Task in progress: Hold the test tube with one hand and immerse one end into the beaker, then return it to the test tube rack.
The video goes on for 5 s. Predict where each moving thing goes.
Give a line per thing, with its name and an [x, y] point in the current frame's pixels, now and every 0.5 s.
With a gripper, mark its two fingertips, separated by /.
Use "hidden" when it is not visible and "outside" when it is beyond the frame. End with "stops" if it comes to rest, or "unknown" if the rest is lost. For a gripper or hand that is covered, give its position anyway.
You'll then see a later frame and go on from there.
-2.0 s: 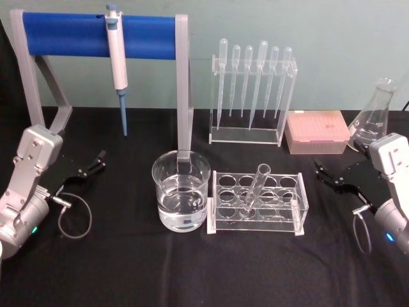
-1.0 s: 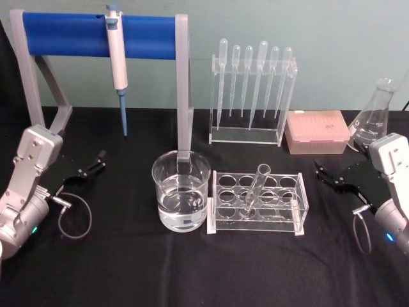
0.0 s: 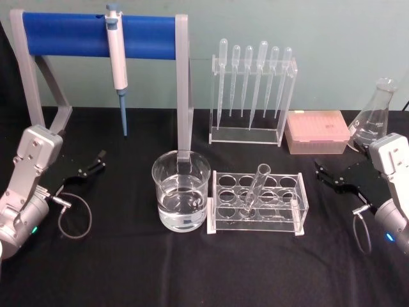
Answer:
robot's right gripper: [318, 165]/[354, 145] [319, 157]/[356, 138] [315, 152]/[352, 129] [299, 193]/[326, 159] [281, 211]/[301, 172] [260, 212]/[278, 173] [245, 203]/[263, 165] [243, 199]/[261, 163] [246, 191]/[256, 170] [251, 185]/[255, 177] [253, 182]/[257, 173]

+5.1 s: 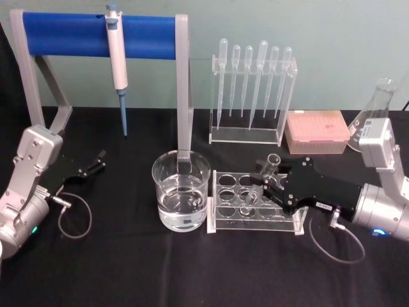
glass test tube: [259, 184] [263, 163] [267, 143] [268, 130] stops
robot's right gripper: [253, 179]/[258, 170] [257, 159]/[261, 150] [262, 131]/[267, 122] [261, 121]/[265, 112] stops

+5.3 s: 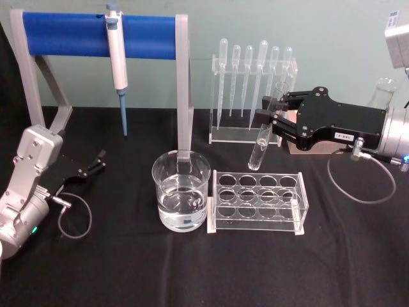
glass test tube: [268, 127] [268, 127] [268, 127] [249, 122] [217, 115] [190, 132] [186, 155] [186, 166] [187, 171] [187, 174] [187, 175]
robot's right gripper: [261, 118]/[265, 109] [261, 118]/[265, 109] [261, 118]/[265, 109] [260, 116]/[264, 106] [212, 103]/[216, 94] [177, 121]/[181, 112] [176, 149]/[180, 140] [176, 159]/[180, 150] [178, 165]/[182, 157] [178, 170]/[182, 162] [178, 171]/[182, 163]

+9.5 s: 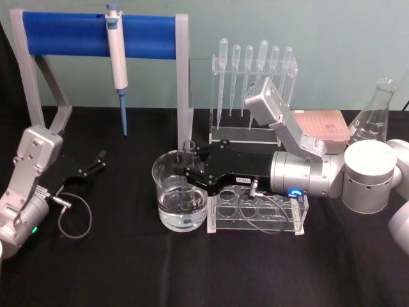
glass test tube: [187, 175] [187, 175] [187, 175] [187, 175] [187, 175] [187, 175] [190, 154] [205, 130] [250, 132] [266, 155] [261, 167]
robot's right gripper: [178, 171]/[182, 162] [178, 171]/[182, 162] [178, 171]/[182, 162] [178, 171]/[182, 162] [178, 171]/[182, 162] [178, 171]/[182, 162] [177, 153]/[181, 144] [192, 118]/[196, 108] [248, 125]/[252, 114] [260, 149]/[264, 139] [253, 161]/[257, 152]

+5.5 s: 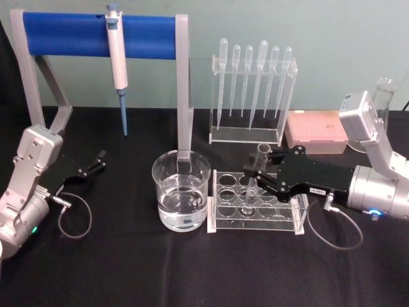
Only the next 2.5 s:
glass test tube: [256, 179] [256, 183] [256, 188] stops
robot's right gripper: [248, 172]/[252, 163] [245, 178]/[249, 169] [241, 183]/[251, 163] [254, 152]/[279, 118] [297, 132]/[334, 114] [310, 147]/[352, 131]

